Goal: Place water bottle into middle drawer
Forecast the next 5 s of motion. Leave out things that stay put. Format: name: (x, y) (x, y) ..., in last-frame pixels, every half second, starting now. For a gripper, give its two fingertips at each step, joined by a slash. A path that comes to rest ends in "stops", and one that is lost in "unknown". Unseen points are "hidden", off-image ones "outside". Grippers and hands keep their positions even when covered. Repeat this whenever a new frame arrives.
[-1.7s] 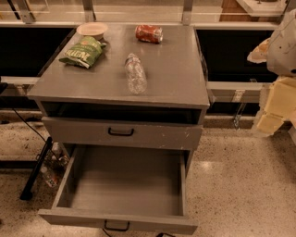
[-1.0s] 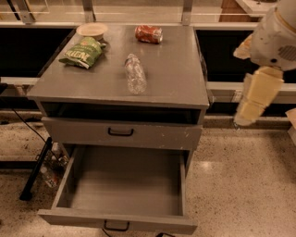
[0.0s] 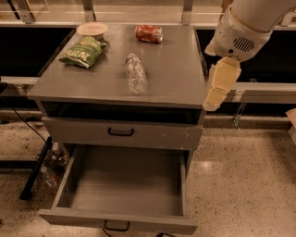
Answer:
robot gripper with yellow fingers: (210, 108)/(206, 52) (200, 107)/(201, 50) (194, 106)/(197, 50) (191, 104)/(197, 48) (178, 92)/(187, 40) (171, 87)/(181, 35) (157, 80)/(169, 31) (146, 75)/(158, 28) (140, 76)/(151, 31) (132, 75)/(140, 33) (128, 75)/(137, 35)

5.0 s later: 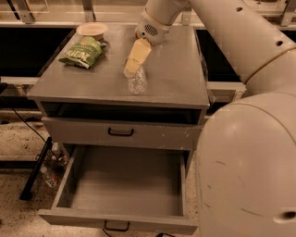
clear plastic water bottle: (136, 74) (136, 74) (136, 74) (136, 74) (136, 74) (136, 74) (136, 74) (138, 74) (143, 73) (147, 72) (147, 72)
robot gripper with yellow fingers: (128, 75)/(137, 35) (126, 76)/(137, 37) (124, 77)/(137, 38) (123, 77)/(138, 40) (121, 79)/(140, 43) (120, 80)/(142, 47) (118, 81)/(145, 50) (116, 82)/(143, 53) (113, 81)/(139, 54) (111, 81)/(137, 55) (113, 82)/(139, 57)

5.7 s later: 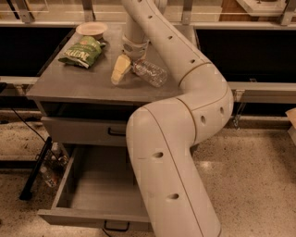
clear plastic water bottle: (148, 72) (148, 73) (147, 73) (146, 73) (147, 73) (151, 66) (152, 64) (164, 50) (176, 35) (200, 25) (222, 18)
robot gripper with yellow fingers: (115, 83)/(141, 59) (117, 82)/(139, 61) (122, 79)/(136, 63) (126, 76)/(133, 65) (126, 75)/(133, 65) (130, 67)/(137, 57) (130, 63)/(137, 53) (140, 49)/(147, 38) (149, 34)/(157, 24) (172, 17)/(180, 7) (193, 8)/(201, 1)

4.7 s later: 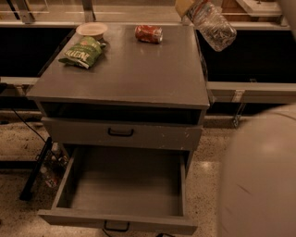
clear plastic water bottle: (208, 21) (228, 17) (248, 12) (266, 32) (284, 51) (275, 78) (265, 105) (236, 111) (214, 122) (199, 134) (189, 146)
robot gripper with yellow fingers: (179, 12)/(188, 1) (200, 6)/(208, 1) (221, 0)/(228, 0) (238, 12)/(245, 8) (255, 25)/(261, 15) (245, 53)/(250, 44) (234, 81)/(240, 72) (207, 89)/(212, 81) (186, 100)/(191, 92) (171, 114)/(176, 106) (164, 128)/(168, 119)

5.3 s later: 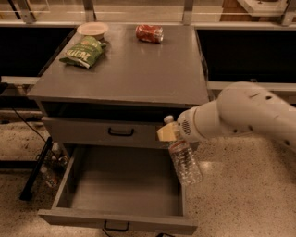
clear plastic water bottle: (182, 153) (178, 162) (170, 163) (162, 162) (160, 163) (154, 173) (150, 176) (148, 176) (145, 179) (142, 182) (141, 185)
robot gripper with yellow fingers: (159, 137)/(162, 129) (156, 145)/(159, 137) (150, 147)/(152, 139) (144, 146)/(147, 139) (142, 147)/(145, 140) (138, 157)/(140, 150) (136, 160)/(138, 153) (135, 161)/(137, 154) (133, 164)/(134, 157) (130, 167)/(132, 160) (129, 170)/(130, 164)

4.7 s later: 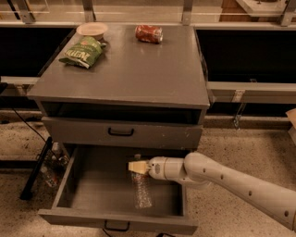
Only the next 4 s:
clear plastic water bottle: (141, 183) (140, 187) (140, 188) (139, 189) (136, 190) stops
robot gripper with yellow fingers: (129, 168)/(131, 162) (129, 171)/(130, 165) (128, 173)/(130, 167) (128, 173)/(129, 167) (126, 176)/(128, 170) (126, 176)/(128, 170) (125, 178)/(127, 172) (125, 178)/(127, 171) (123, 178)/(125, 170)

